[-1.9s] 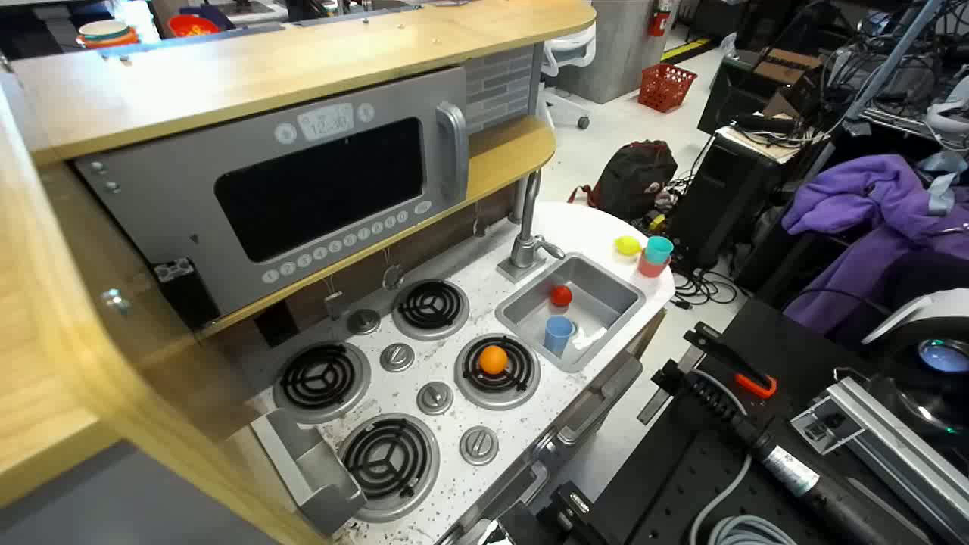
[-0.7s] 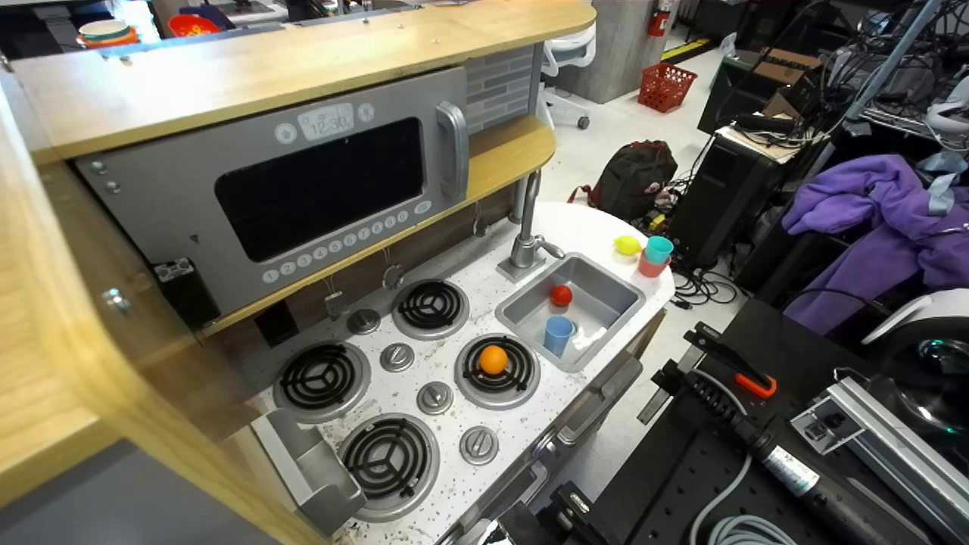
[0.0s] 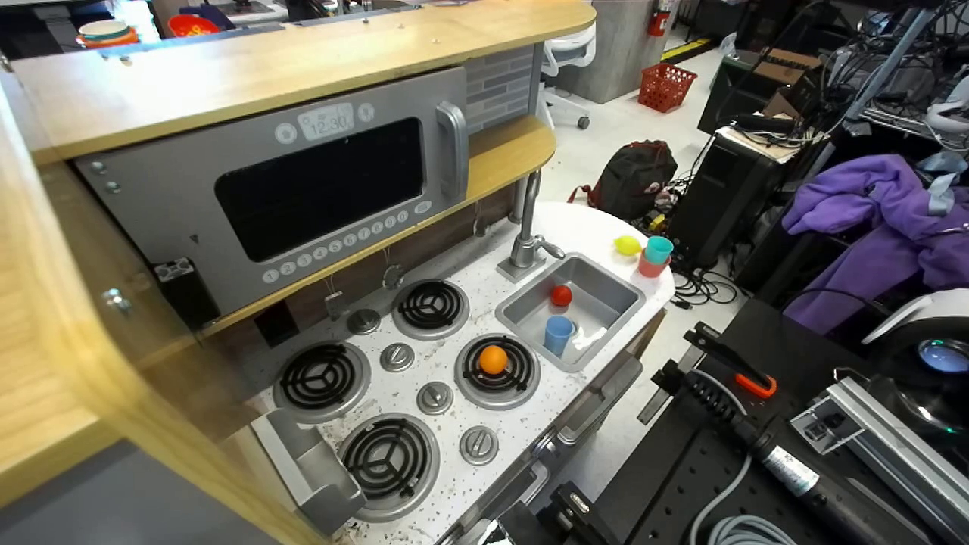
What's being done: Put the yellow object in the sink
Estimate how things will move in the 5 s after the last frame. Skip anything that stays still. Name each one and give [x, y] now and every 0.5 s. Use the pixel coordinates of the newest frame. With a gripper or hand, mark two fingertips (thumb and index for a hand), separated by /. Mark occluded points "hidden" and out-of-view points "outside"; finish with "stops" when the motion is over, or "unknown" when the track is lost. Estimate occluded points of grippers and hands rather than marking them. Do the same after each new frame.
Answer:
yellow toy lemon: [628, 245] [628, 245] [628, 245] [628, 245] [628, 245] [628, 245] [628, 245] [628, 245] [628, 245] [624, 243] [619, 223]
human hand: outside outside outside outside [955, 194]/[941, 216] [940, 197]/[921, 221] [948, 210]/[925, 223] [915, 226]/[896, 240] [895, 236]/[877, 249] [920, 224]/[897, 235] outside
gripper: outside [819, 63]/[793, 90] [751, 123]/[722, 152] [711, 156]/[683, 180] [681, 190]/[655, 213] [649, 197]/[624, 219] [649, 209]/[624, 230] [654, 225]/[630, 245] [649, 238]/[625, 258] [635, 248]/[620, 262] [617, 222]/[608, 233]

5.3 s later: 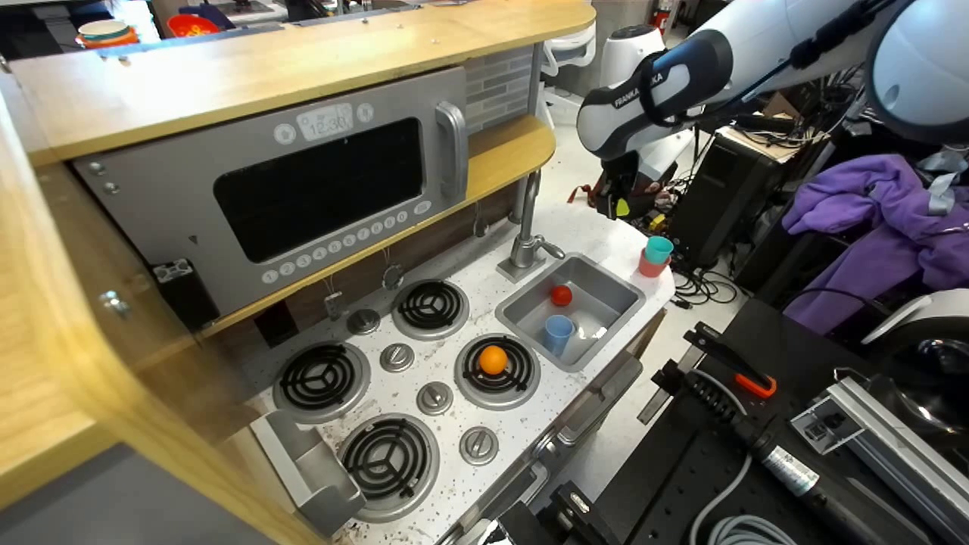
yellow toy lemon: [618, 207] [616, 225] [611, 257] [619, 298] [616, 313] [618, 301] [613, 301] [601, 310] stops
human hand: outside outside outside outside [966, 272]/[951, 289] [952, 278]/[916, 292] [923, 287]/[888, 303] [890, 299]/[864, 315] [891, 306]/[865, 320] [931, 294]/[904, 306] outside
gripper: [622, 210]/[613, 221] [618, 226]/[610, 237] [612, 259]/[606, 271] [617, 299]/[612, 313] [615, 313]/[608, 328] [622, 297]/[612, 311] [617, 297]/[606, 310] [607, 310]/[595, 323] [601, 310]/[589, 323] [602, 310]/[590, 324] [615, 301]/[589, 329]

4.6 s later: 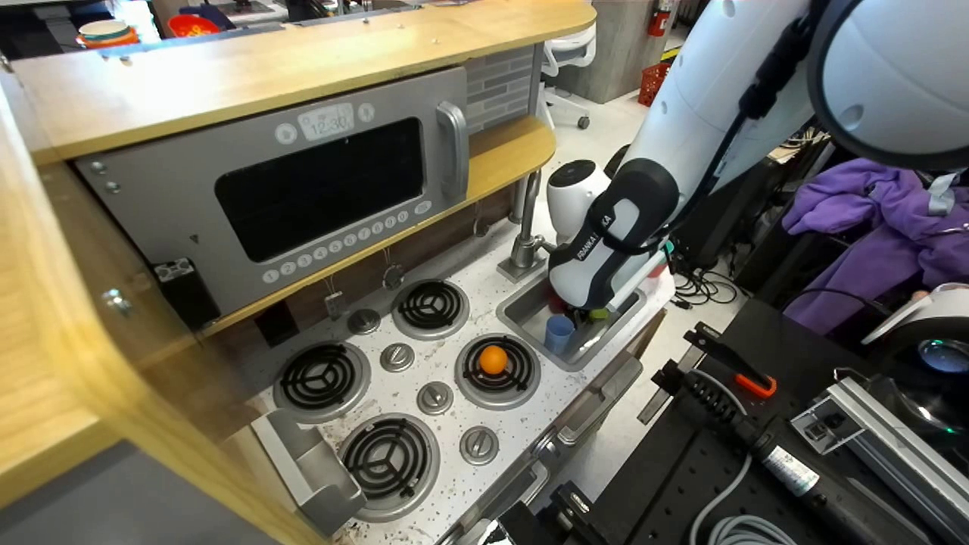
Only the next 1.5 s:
gripper: [605, 308]/[589, 325] [619, 300]/[593, 329] [648, 287]/[619, 315] [668, 228]/[636, 251]

